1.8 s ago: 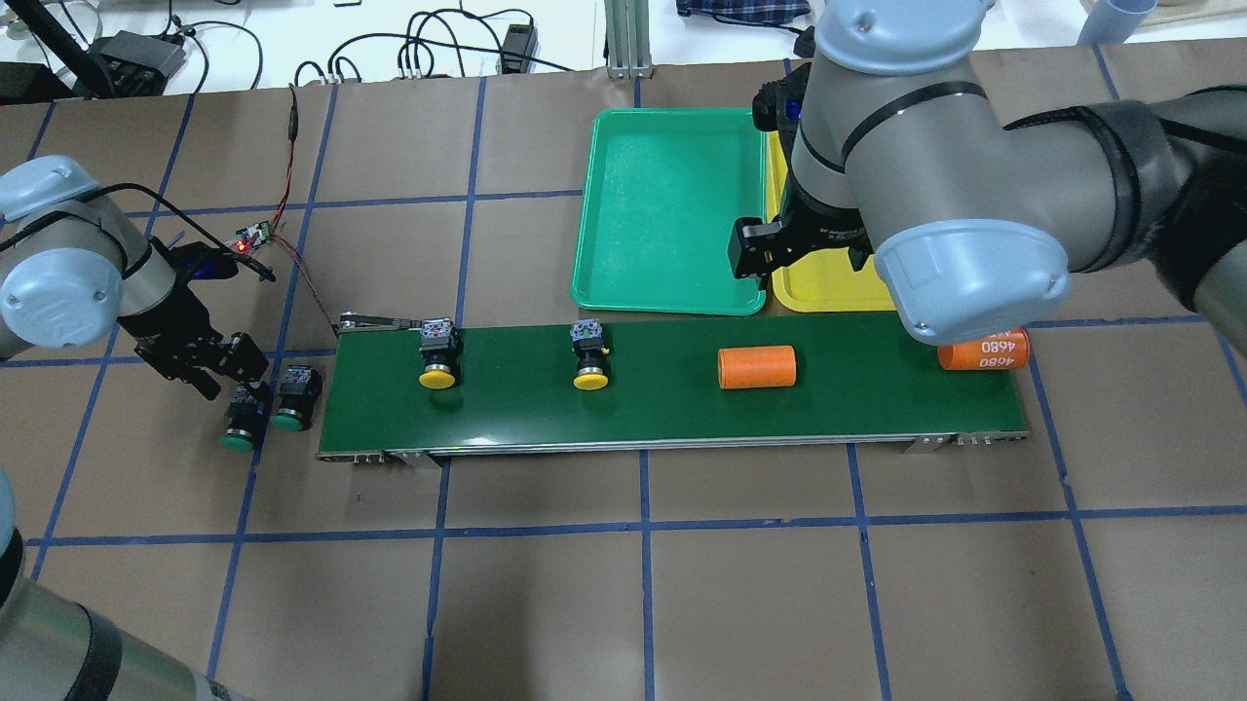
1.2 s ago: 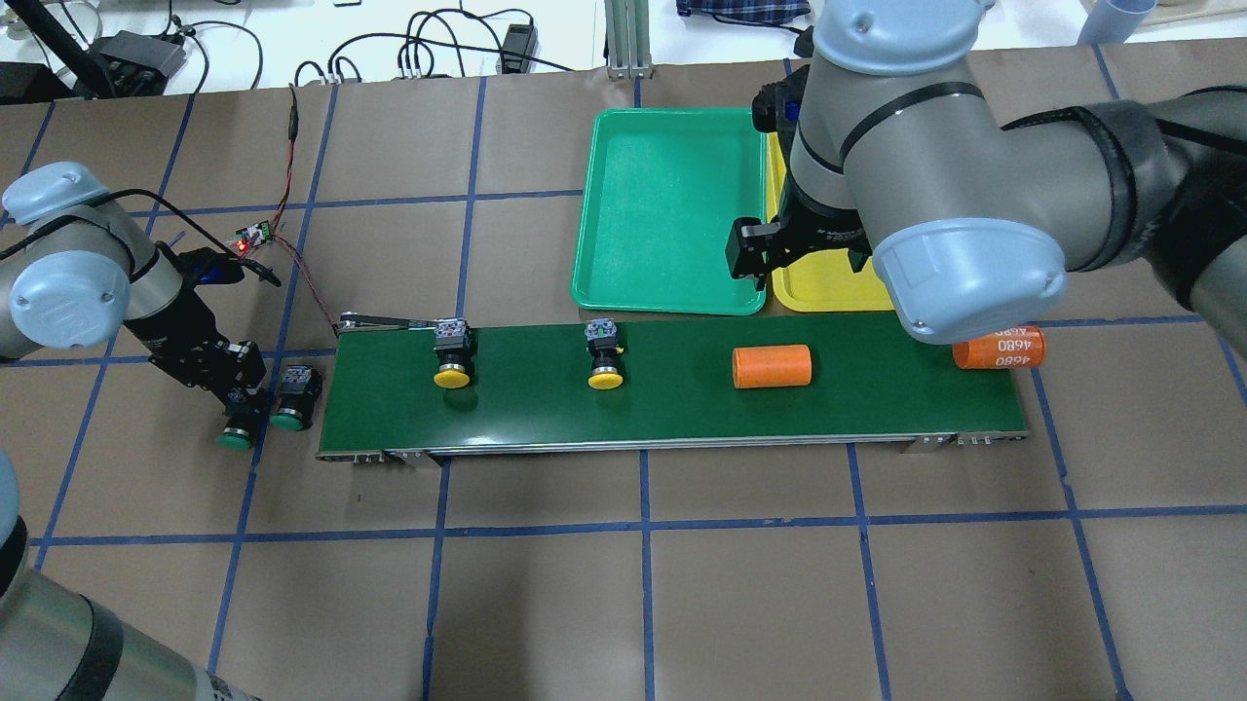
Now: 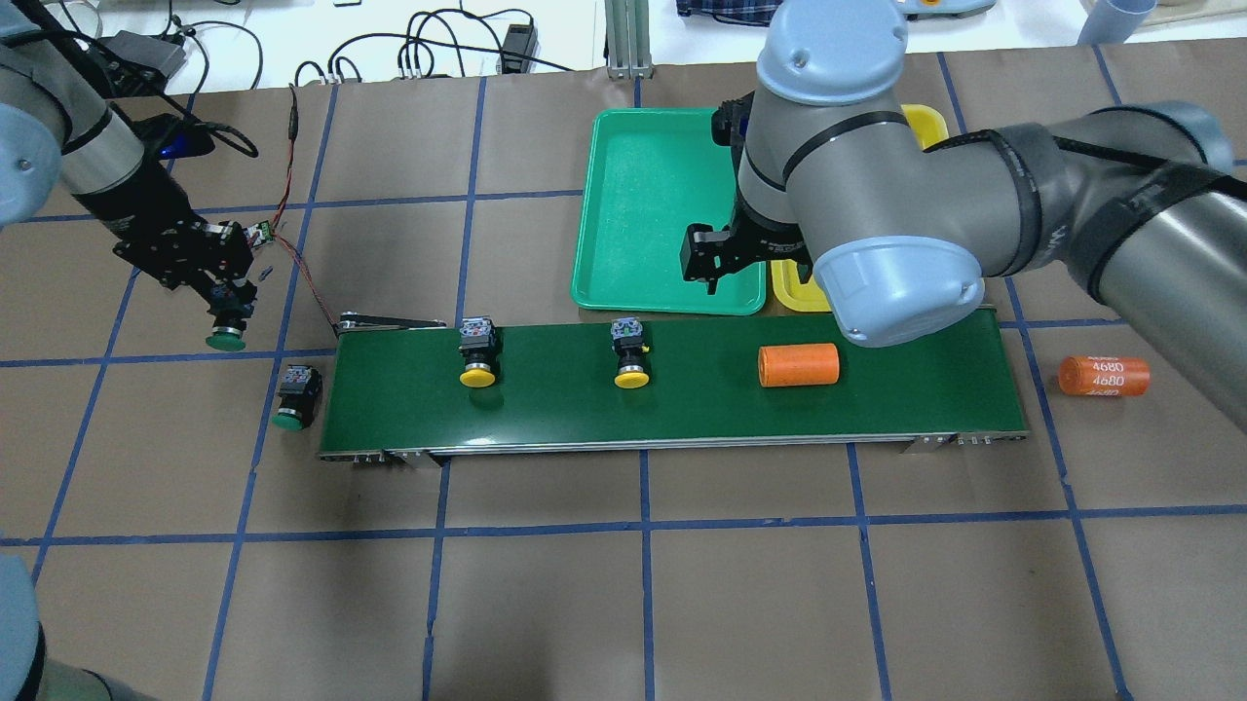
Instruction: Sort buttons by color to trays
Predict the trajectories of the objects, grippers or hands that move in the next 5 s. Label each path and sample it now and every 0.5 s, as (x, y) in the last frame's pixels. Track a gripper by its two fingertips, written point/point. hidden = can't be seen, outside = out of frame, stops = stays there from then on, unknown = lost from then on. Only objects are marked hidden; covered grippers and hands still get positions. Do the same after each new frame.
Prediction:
green push button: (230, 319) (319, 350) (344, 355) (363, 357) (379, 358) (395, 357) (410, 356) (421, 356) (435, 356) (447, 356) (460, 356)
green push button: (294, 397) (294, 397) (294, 397) (294, 397) (294, 397) (294, 397) (294, 397) (294, 397) (289, 396) (265, 372) (233, 322)
yellow push button: (629, 352) (649, 352) (661, 352) (673, 352) (684, 352) (690, 337) (741, 291) (834, 242) (870, 226) (854, 230) (846, 236)
yellow push button: (477, 352) (497, 351) (509, 350) (520, 350) (531, 350) (547, 349) (562, 349) (573, 349) (587, 349) (599, 349) (610, 349)
plain orange cylinder: (799, 364) (818, 364) (832, 363) (844, 363) (856, 362) (871, 362) (887, 361) (900, 360) (914, 360) (929, 360) (939, 358)
robot's left gripper: (267, 297)/(298, 295) (317, 335)/(348, 332) (334, 343)/(364, 340) (328, 340)/(377, 333) (256, 285)/(325, 279) (218, 314)/(280, 315) (252, 367)/(311, 369) (263, 385)/(320, 387) (275, 390)/(312, 392) (262, 364)/(289, 366) (215, 299)/(245, 299)
robot's right gripper: (679, 287)/(760, 281) (650, 302)/(725, 297) (644, 321)/(715, 316) (645, 334)/(712, 329) (652, 348)/(706, 343) (665, 333)/(698, 330) (707, 278)/(740, 272) (809, 236)/(841, 229) (845, 224)/(875, 216) (832, 226)/(859, 220) (818, 215)/(870, 202)

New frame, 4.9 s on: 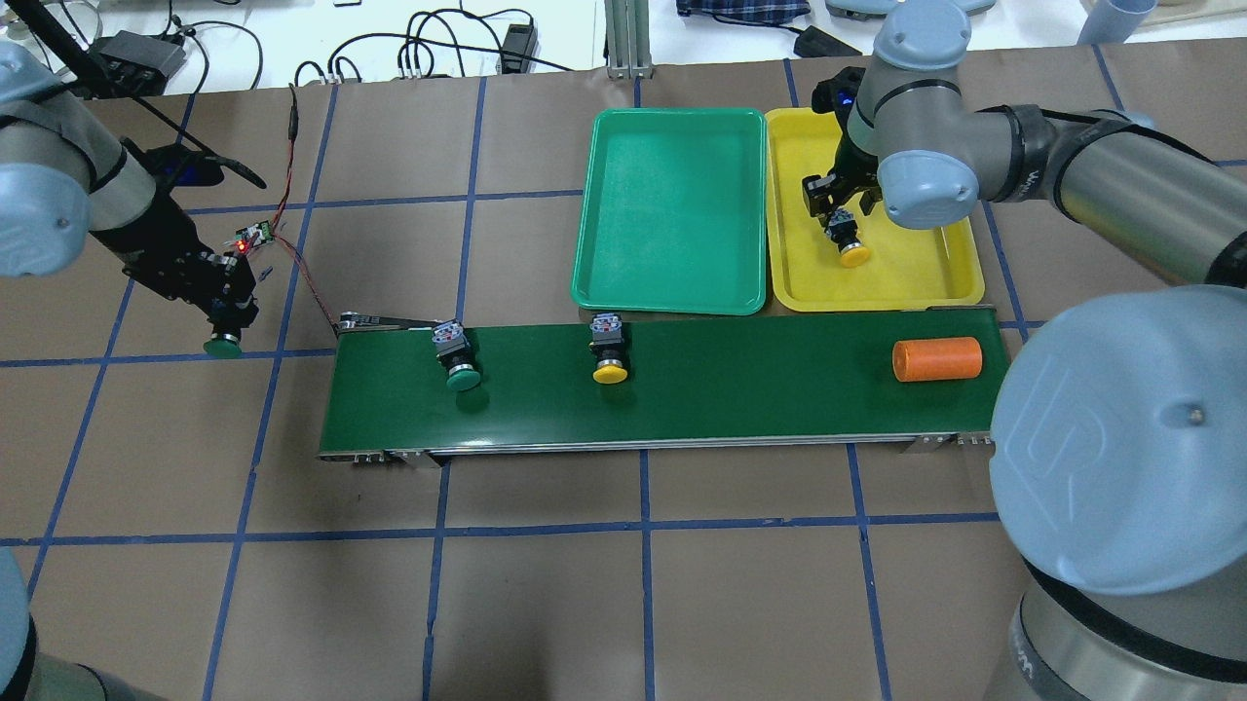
green push button: (458, 356) (472, 355) (484, 354) (495, 354) (511, 354) (525, 354) (539, 354) (553, 353) (567, 352) (576, 352) (589, 352)
green push button: (228, 325) (276, 300) (308, 323) (338, 350) (365, 356) (381, 356) (395, 356) (409, 355) (423, 354) (432, 354) (445, 354)
yellow push button: (608, 349) (624, 349) (636, 348) (647, 347) (665, 347) (677, 347) (691, 347) (707, 345) (725, 346) (729, 336) (780, 280)
plain orange cylinder: (937, 358) (955, 358) (967, 357) (978, 356) (996, 356) (1013, 356) (1065, 405) (1069, 426) (1072, 420) stops
robot's left gripper: (217, 305)/(246, 305) (262, 287)/(294, 285) (321, 331)/(352, 330) (337, 345)/(367, 344) (324, 342)/(385, 340) (263, 281)/(339, 283) (167, 225)/(262, 230) (201, 222)/(302, 229) (240, 240)/(339, 250) (262, 250)/(360, 256) (274, 261)/(370, 266)
robot's right gripper: (820, 217)/(867, 206) (801, 193)/(866, 177) (760, 190)/(833, 178) (734, 242)/(809, 235) (694, 284)/(770, 281) (672, 308)/(746, 306) (669, 316)/(741, 313) (675, 323)/(740, 317) (704, 336)/(743, 330) (708, 310)/(740, 305) (750, 247)/(782, 238)

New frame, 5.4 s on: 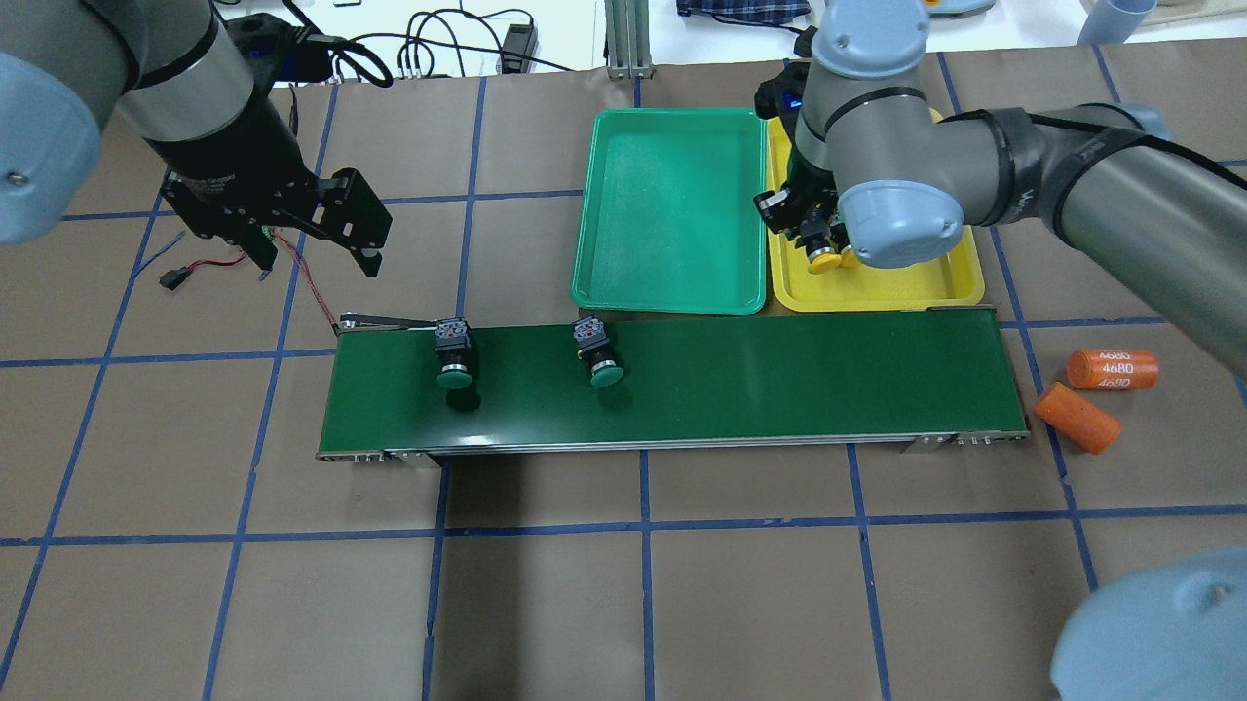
green push button: (598, 352) (612, 352) (627, 350) (643, 350) (658, 350) (671, 349) (685, 349) (700, 348) (716, 347) (730, 347) (740, 341)
green push button: (454, 354) (468, 352) (483, 352) (499, 352) (513, 350) (527, 350) (541, 350) (555, 350) (569, 349) (584, 349) (596, 349)
yellow push button: (818, 238) (902, 222) (924, 217) (914, 218) (914, 218) hidden hidden hidden hidden (914, 218) (914, 218)
robot's right gripper: (830, 229)/(859, 218) (890, 216)/(917, 204) (890, 208)/(920, 194) (862, 186)/(922, 160) (817, 192)/(886, 174) (737, 254)/(811, 240) (693, 295)/(764, 278) (686, 323)/(754, 305) (684, 328)/(751, 310) (685, 335)/(748, 314) (719, 329)/(751, 314)

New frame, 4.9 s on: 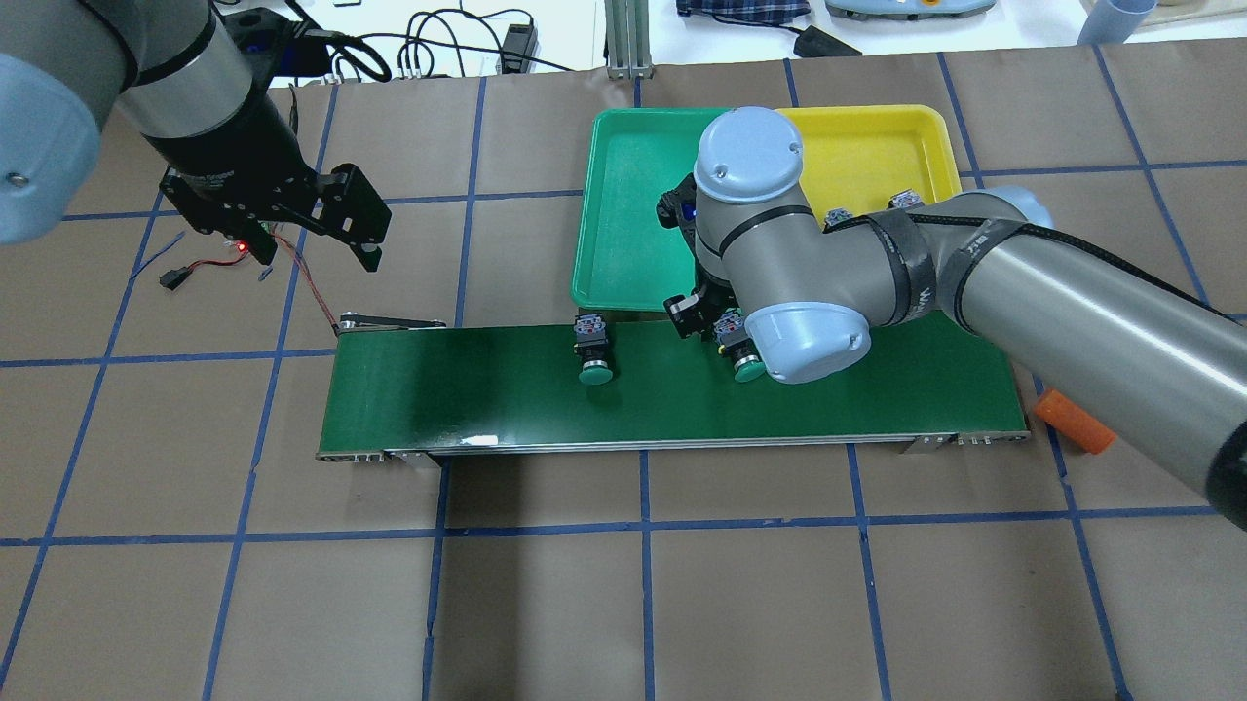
green push button: (740, 347) (740, 294) (740, 242) (721, 192) (704, 196) (684, 216) stops
green push button: (594, 349) (610, 349) (626, 349) (641, 347) (655, 347) (669, 347) (685, 347) (699, 346) (714, 345) (728, 344) (742, 339)
robot's right gripper: (712, 331)/(750, 314) (731, 317)/(759, 302) (718, 238)/(747, 223) (697, 178)/(724, 163) (682, 183)/(707, 171) (668, 182)/(715, 160) (671, 178)/(736, 151) (690, 237)/(760, 214) (699, 305)/(766, 288) (697, 319)/(763, 302) (708, 335)/(762, 322)

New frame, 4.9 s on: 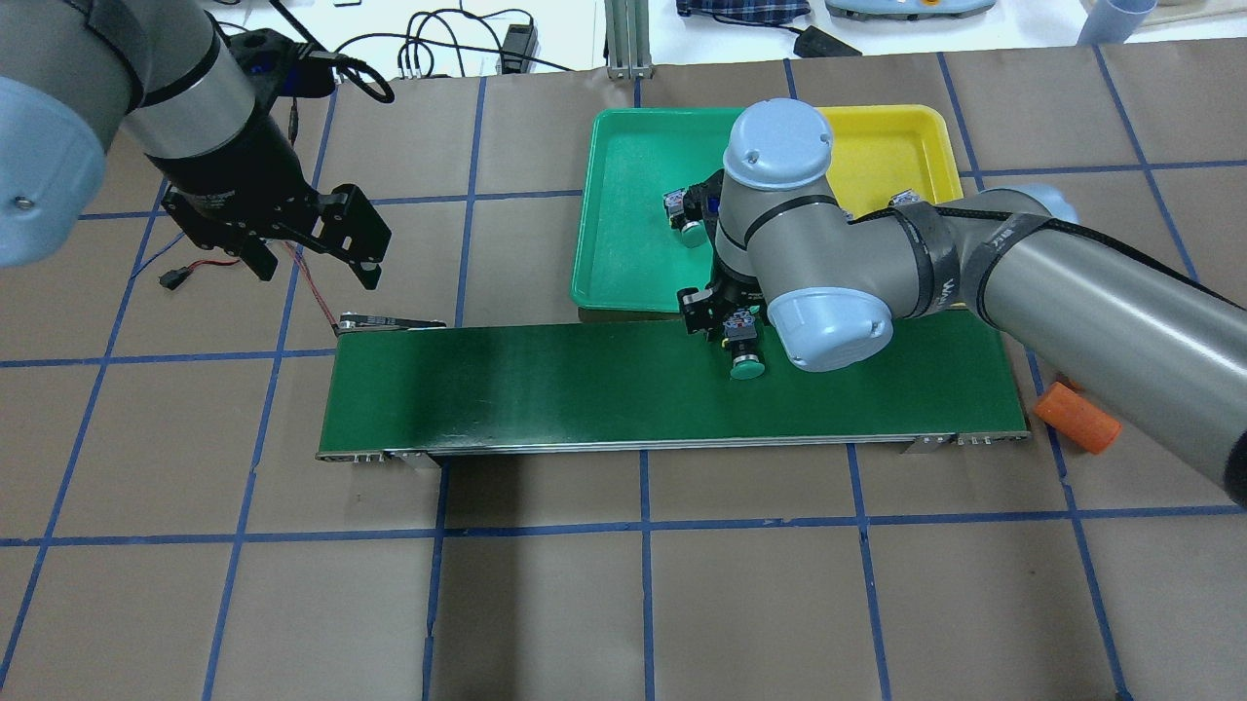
green push button: (742, 343) (741, 314) (739, 286) (713, 247) (682, 206) (658, 210) (639, 222) (633, 232) stops
robot's right gripper: (705, 334)/(763, 319) (723, 338)/(754, 330) (716, 287)/(747, 279) (697, 234)/(728, 227) (663, 199)/(692, 193) (641, 204)/(669, 199) (620, 210)/(651, 205) (606, 179)/(671, 168) (640, 151)/(714, 137) (697, 144)/(784, 129) (777, 216)/(873, 199)

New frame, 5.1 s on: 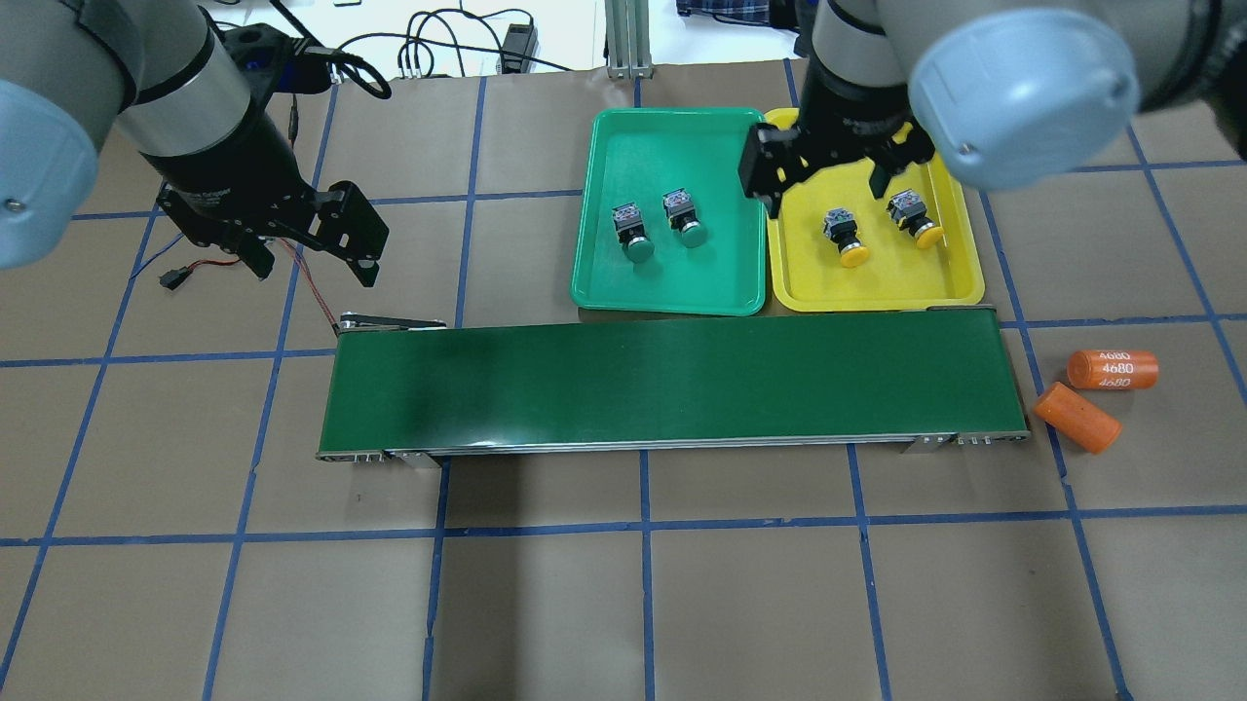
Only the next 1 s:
robot's right gripper: (786, 231)/(883, 215) (803, 259)/(905, 244) (794, 261)/(897, 248)

